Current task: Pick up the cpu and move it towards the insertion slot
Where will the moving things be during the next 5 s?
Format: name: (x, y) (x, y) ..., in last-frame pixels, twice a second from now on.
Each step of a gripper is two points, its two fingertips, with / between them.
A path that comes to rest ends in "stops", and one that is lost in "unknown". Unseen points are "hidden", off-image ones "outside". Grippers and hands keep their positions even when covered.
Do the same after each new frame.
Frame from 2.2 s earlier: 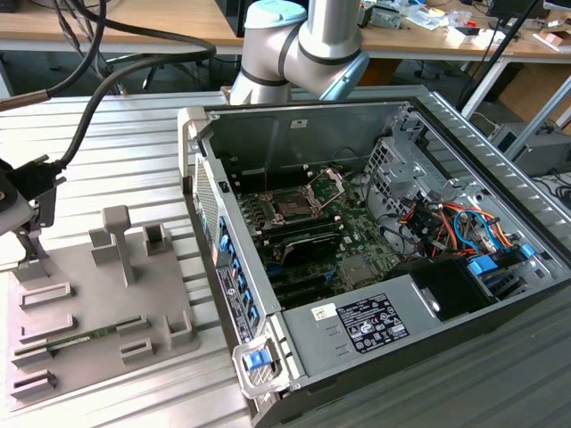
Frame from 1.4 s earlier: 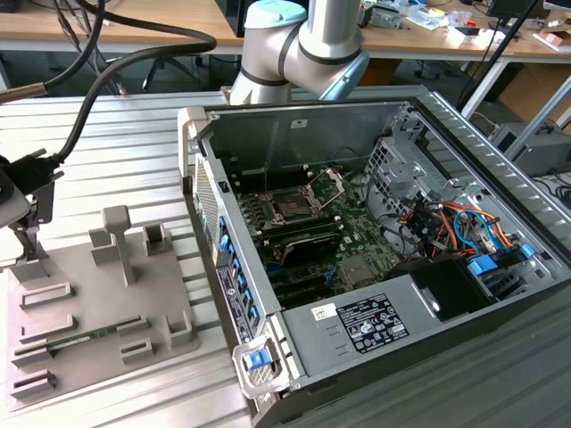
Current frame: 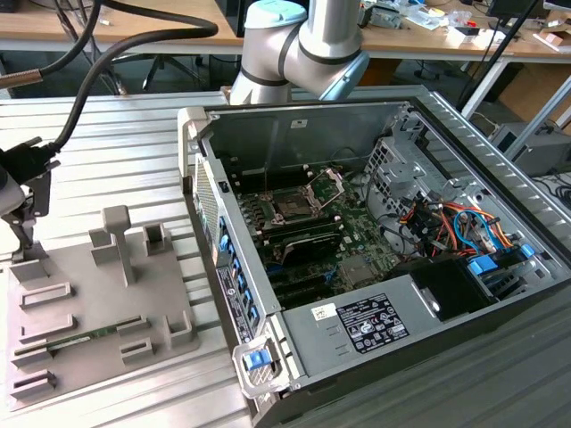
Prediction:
square silver CPU chip: (0, 243) (0, 238) (0, 235) (0, 223) (0, 216) hidden hidden hidden hidden hidden hidden
black two-finger gripper: (0, 259)/(28, 247) (0, 255)/(25, 244) (0, 251)/(22, 241) (0, 239)/(14, 228) (0, 229)/(8, 219) (0, 226)/(6, 215) (0, 222)/(4, 212) (0, 218)/(2, 208) (0, 216)/(1, 206) outside outside

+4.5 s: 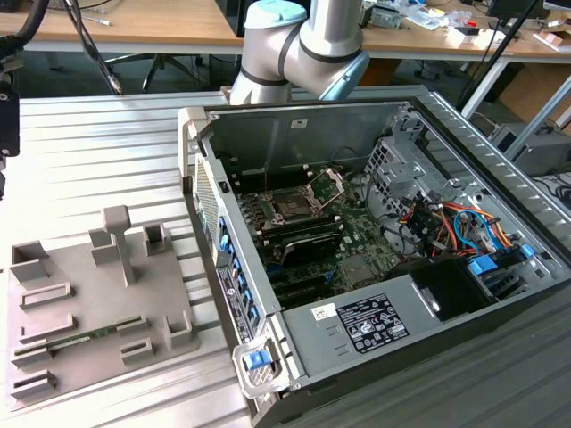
black two-finger gripper: outside outside outside outside outside outside outside (0, 189)/(2, 180) (0, 188)/(11, 179) (0, 187)/(20, 179) (0, 186)/(29, 178)

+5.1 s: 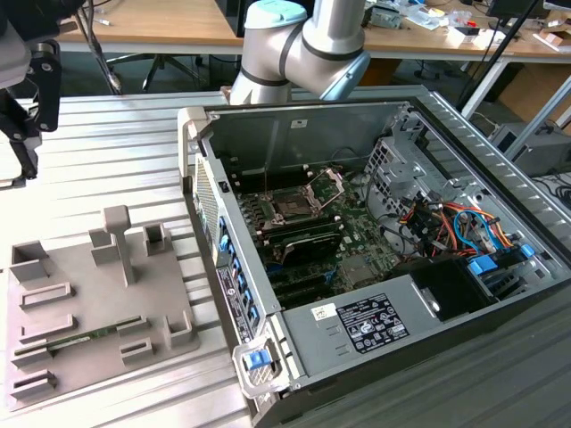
square silver CPU chip: (0, 169) (7, 167) (18, 166) (29, 164) (47, 163) (62, 161) (76, 160) (89, 159) (102, 157) (115, 156) (129, 155)
black two-finger gripper: (0, 185)/(31, 177) (0, 184)/(45, 176) (0, 182)/(59, 174) (0, 181)/(69, 173) (9, 180)/(84, 171) (23, 178)/(98, 170) (38, 176)/(111, 168) (52, 175)/(124, 167) (66, 173)/(136, 166) (81, 172)/(148, 165) (95, 171)/(161, 163)

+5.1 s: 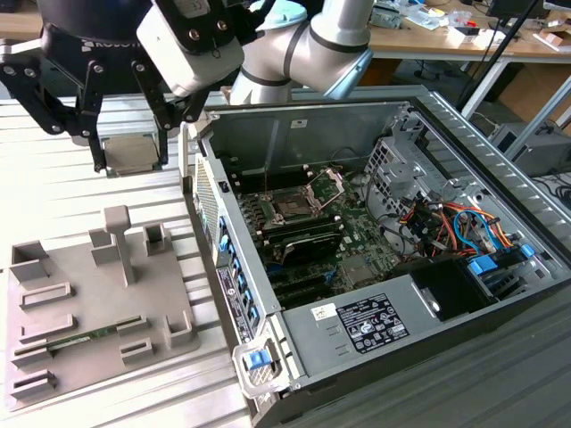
square silver CPU chip: (131, 154) (141, 154) (150, 153) (161, 152) (172, 150) (182, 149) (192, 148) (202, 148) (211, 147) (218, 146) (227, 146)
black two-finger gripper: (98, 170)/(163, 163) (109, 169)/(173, 162) (119, 168)/(182, 161) (130, 167)/(192, 160) (142, 166)/(202, 158) (153, 165)/(211, 157) (163, 164)/(220, 156) (173, 162)/(230, 155) (183, 161)/(239, 154) (191, 161)/(245, 154) (200, 160)/(252, 153)

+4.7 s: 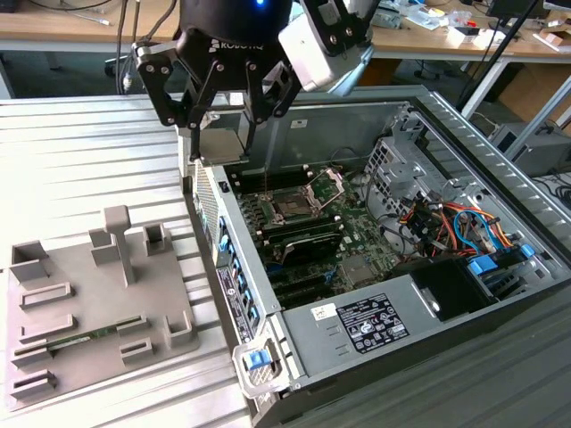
square silver CPU chip: (221, 146) (231, 145) (240, 144) (250, 144) (256, 143) (263, 142) (270, 142) (276, 141) (282, 141) (288, 140) (294, 140)
black two-finger gripper: (194, 160)/(247, 153) (204, 160)/(256, 152) (214, 159)/(265, 152) (224, 158)/(274, 151) (231, 157)/(280, 150) (238, 156)/(287, 150) (245, 155)/(293, 149) (252, 155)/(299, 149) (258, 154)/(304, 148) (263, 154)/(310, 147) (270, 153)/(316, 147)

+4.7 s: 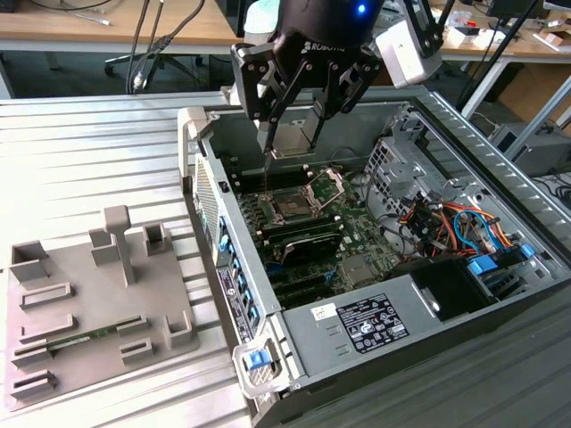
square silver CPU chip: (291, 140) (297, 139) (302, 139) (308, 138) (314, 138) (319, 137) (325, 137) (331, 137) (336, 136) (342, 136) (348, 135)
black two-finger gripper: (266, 153)/(312, 147) (272, 153)/(318, 147) (278, 152)/(323, 146) (285, 151)/(329, 145) (291, 150)/(334, 145) (297, 149)/(340, 144) (303, 149)/(345, 143) (308, 148)/(350, 143) (314, 148)/(356, 142) (321, 147)/(362, 142) (327, 146)/(368, 141)

